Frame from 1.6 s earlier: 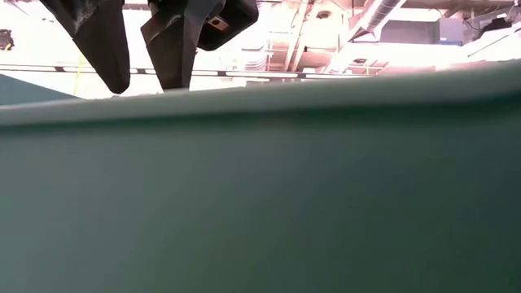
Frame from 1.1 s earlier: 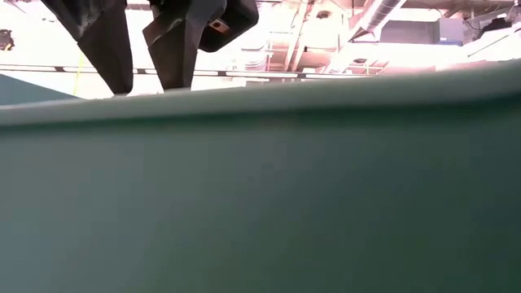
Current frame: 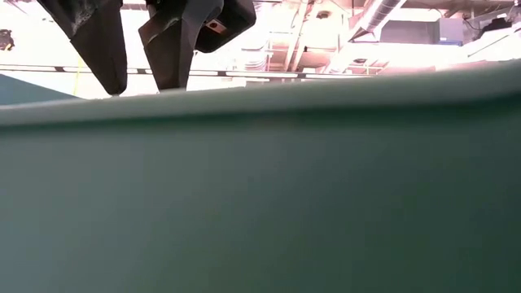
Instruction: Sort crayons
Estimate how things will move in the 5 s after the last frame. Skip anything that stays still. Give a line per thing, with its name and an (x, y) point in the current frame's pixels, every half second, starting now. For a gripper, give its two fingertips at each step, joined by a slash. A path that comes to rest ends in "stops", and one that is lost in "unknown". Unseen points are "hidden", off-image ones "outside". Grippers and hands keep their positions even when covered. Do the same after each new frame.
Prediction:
robot's left gripper: (172, 100)/(123, 90) (172, 100)/(123, 90) (171, 101)/(122, 91) (171, 101)/(122, 91) (169, 100)/(119, 89) (171, 99)/(120, 89) (163, 104)/(113, 95) (160, 103)/(108, 93) (160, 103)/(108, 93) (172, 104)/(125, 97) (167, 105)/(118, 98)

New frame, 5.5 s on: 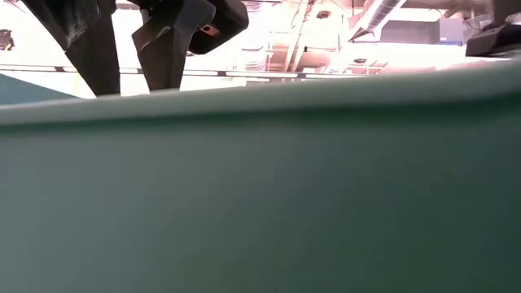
green plastic bin: (265, 189) (265, 189) (265, 189) (265, 189) (270, 181) (272, 178) stops
orange crayon: hidden hidden hidden hidden hidden hidden (429, 4) hidden hidden (312, 15) hidden
robot's left gripper: (164, 109)/(116, 103) (158, 108)/(107, 101) (159, 108)/(107, 101) (159, 108)/(107, 101) (170, 108)/(123, 104) (177, 108)/(134, 106) (238, 87)/(214, 94) outside outside (245, 39)/(238, 38) (222, 82)/(212, 84)
robot's right gripper: outside outside outside outside outside (493, 154)/(493, 154) (417, 37)/(417, 37) outside outside (300, 13)/(300, 13) (244, 55)/(244, 55)

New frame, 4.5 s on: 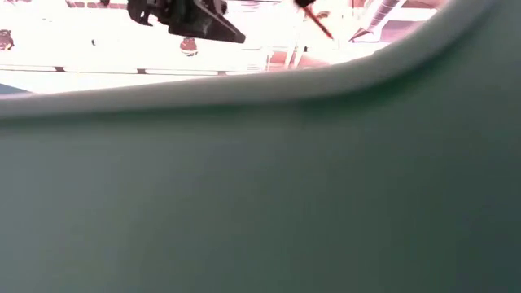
robot's left gripper: (245, 39)/(238, 38) (222, 82)/(212, 84) (203, 109)/(191, 110) (192, 73)/(173, 68) (190, 19)/(165, 3) outside outside outside outside outside (226, 13)/outside
robot's right gripper: (300, 13)/(300, 13) (244, 55)/(244, 55) (250, 123)/(250, 123) (250, 143)/(250, 139) (354, 108)/(342, 108) outside outside outside outside outside outside

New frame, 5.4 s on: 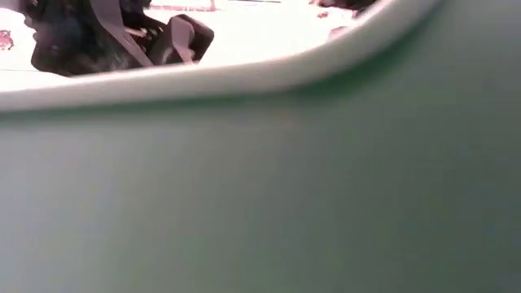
robot's left gripper: (206, 103)/(176, 103) (160, 58)/(125, 58) (153, 67)/(118, 68) (155, 61)/(119, 61) (171, 27)/(136, 21) (193, 12)/(164, 5) (186, 19)/(153, 9) (186, 19)/(153, 9) (184, 23)/(151, 14) (171, 30)/(135, 23) (138, 32)/(115, 30)
robot's right gripper: (345, 131)/(345, 131) (257, 119)/(257, 119) (251, 114)/(250, 114) (365, 69)/(360, 82) outside outside outside outside outside outside outside

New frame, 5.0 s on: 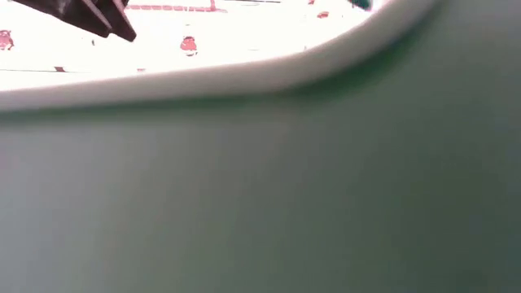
blue crayon: (361, 2) (217, 31) hidden hidden hidden hidden hidden hidden hidden hidden hidden
robot's left gripper: (138, 32)/(115, 30) (119, 84)/(104, 87) (140, 109)/(130, 114) (136, 126)/(129, 131) (122, 137)/(124, 141) (100, 167)/(102, 172) (101, 174)/(105, 178) (101, 179)/(106, 183) (98, 181)/(99, 182) (99, 181)/(99, 181) (98, 173)/(98, 173)
robot's right gripper: outside (217, 8)/(218, 14) outside/(187, 42) (286, 12)/(273, 46) outside outside outside outside outside outside outside

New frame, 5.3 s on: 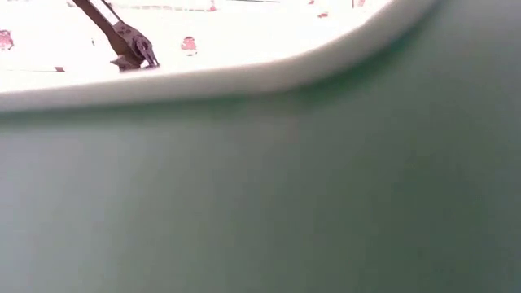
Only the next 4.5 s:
purple crayon: hidden hidden hidden hidden (208, 42) (211, 14) (221, 2) hidden hidden hidden
robot's left gripper: (103, 160)/(103, 160) (123, 140)/(123, 140) (149, 136)/(149, 136) (166, 120)/(166, 120) (203, 48)/(203, 48) (204, 18)/(204, 18) (219, 0)/(219, 0) outside outside outside
robot's right gripper: outside outside outside (358, 107)/(359, 103) (269, 89)/(276, 88) (227, 76)/(235, 77) outside/(289, 1) outside (383, 1)/(379, 12) (452, 52)/(445, 60)

